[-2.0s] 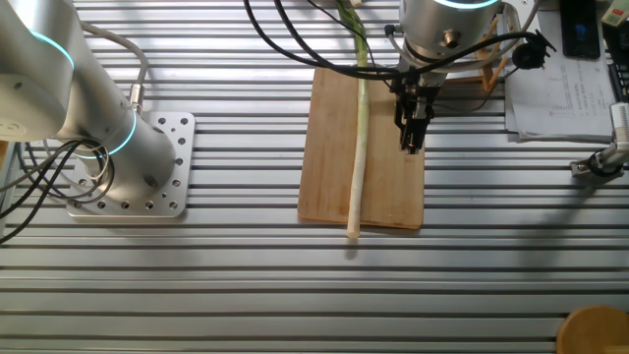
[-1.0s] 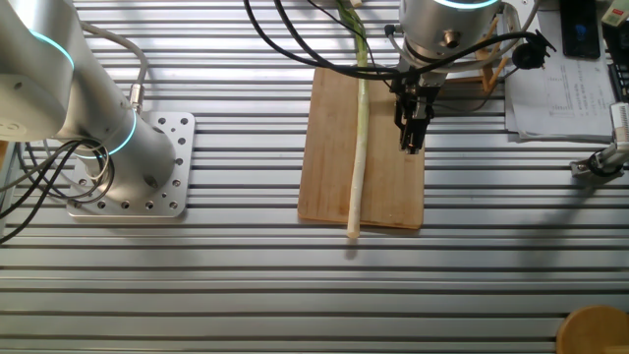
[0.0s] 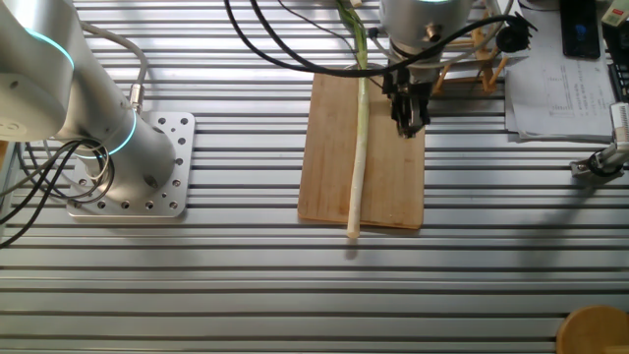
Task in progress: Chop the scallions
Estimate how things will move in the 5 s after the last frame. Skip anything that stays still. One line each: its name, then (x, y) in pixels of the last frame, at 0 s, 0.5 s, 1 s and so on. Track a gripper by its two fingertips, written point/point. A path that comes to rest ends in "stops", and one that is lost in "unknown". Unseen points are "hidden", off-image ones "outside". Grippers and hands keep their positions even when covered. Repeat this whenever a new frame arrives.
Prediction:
gripper: (398, 112)/(403, 137) (401, 124)/(402, 126) stops

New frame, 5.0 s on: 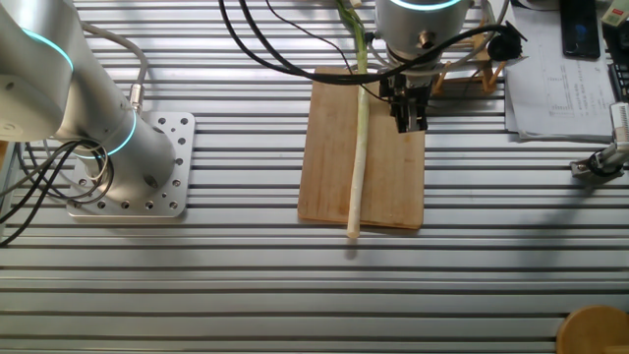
gripper: (402, 126)/(402, 126) (402, 125)/(402, 125) (403, 125)/(403, 125) (402, 125)/(402, 125) (403, 125)/(403, 125) (406, 123)/(406, 123) (417, 118)/(417, 118) (426, 96)/(427, 106) (428, 88)/(430, 108) stops

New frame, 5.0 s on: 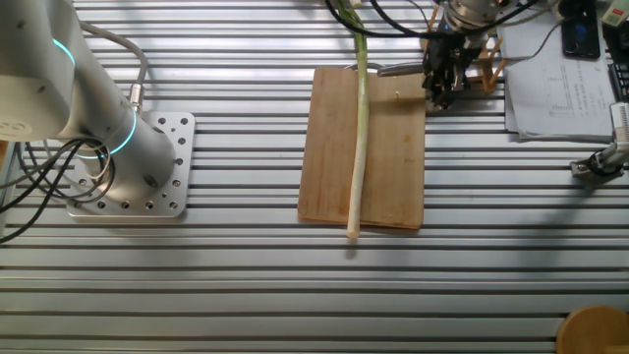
gripper: (426, 88)/(431, 106) (426, 92)/(431, 109) (426, 92)/(431, 111) (428, 89)/(430, 108) (427, 93)/(430, 105) (428, 85)/(433, 101) (440, 64)/(443, 83) (451, 42)/(453, 60) (456, 45)/(459, 63) (464, 46)/(468, 63) (469, 48)/(473, 66)

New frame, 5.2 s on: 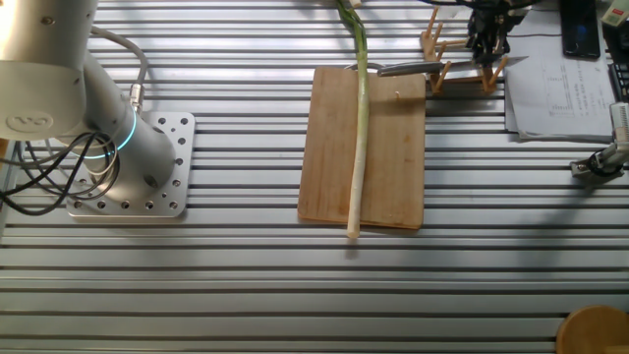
steel kitchen knife: (455, 67) (455, 67) (455, 67) (455, 67) (455, 67) (455, 67) (456, 67) (456, 67) (458, 63) (459, 59) (460, 52)
gripper: (469, 49)/(472, 66) (465, 58)/(467, 66) (463, 63)/(465, 72) (463, 63)/(464, 72) (461, 64)/(462, 72) (460, 65)/(461, 74) (460, 66)/(461, 75) (460, 68)/(461, 74) (461, 67)/(461, 67) (461, 61)/(461, 61) (462, 55)/(462, 55)

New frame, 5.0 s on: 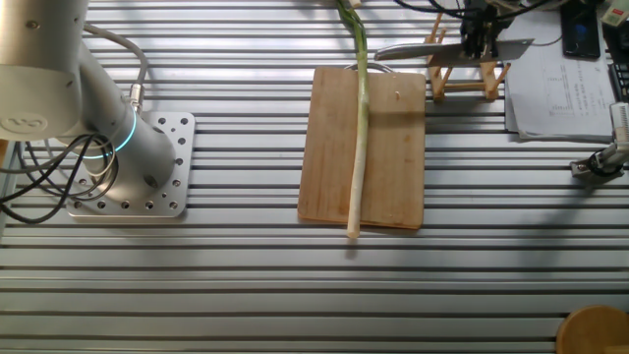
steel kitchen knife: (460, 52) (459, 45) (456, 37) (436, 51) (415, 64) (398, 81) (397, 98) (397, 110) (397, 114) (396, 114) (388, 118)
gripper: (462, 55)/(462, 55) (461, 48)/(461, 48) (455, 40)/(456, 40) (438, 41)/(438, 42) (417, 61)/(417, 62) (397, 80)/(397, 81) (402, 101)/(402, 102) (399, 113)/(399, 114) (399, 116)/(399, 117) stops

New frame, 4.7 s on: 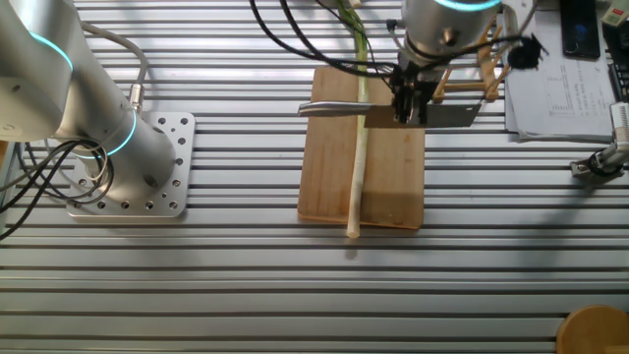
steel kitchen knife: (396, 114) (383, 121) (367, 139) (361, 153) (358, 164) (352, 175) (344, 180) (336, 183) (338, 184) (346, 184) (348, 184)
gripper: (399, 116)/(399, 117) (389, 122)/(389, 123) (367, 140)/(367, 141) (367, 158)/(367, 158) (361, 169)/(361, 169) (357, 177)/(357, 178) (350, 181)/(350, 182) (338, 185)/(338, 185) (341, 187)/(341, 188) (349, 187)/(349, 188) (351, 186)/(351, 187)

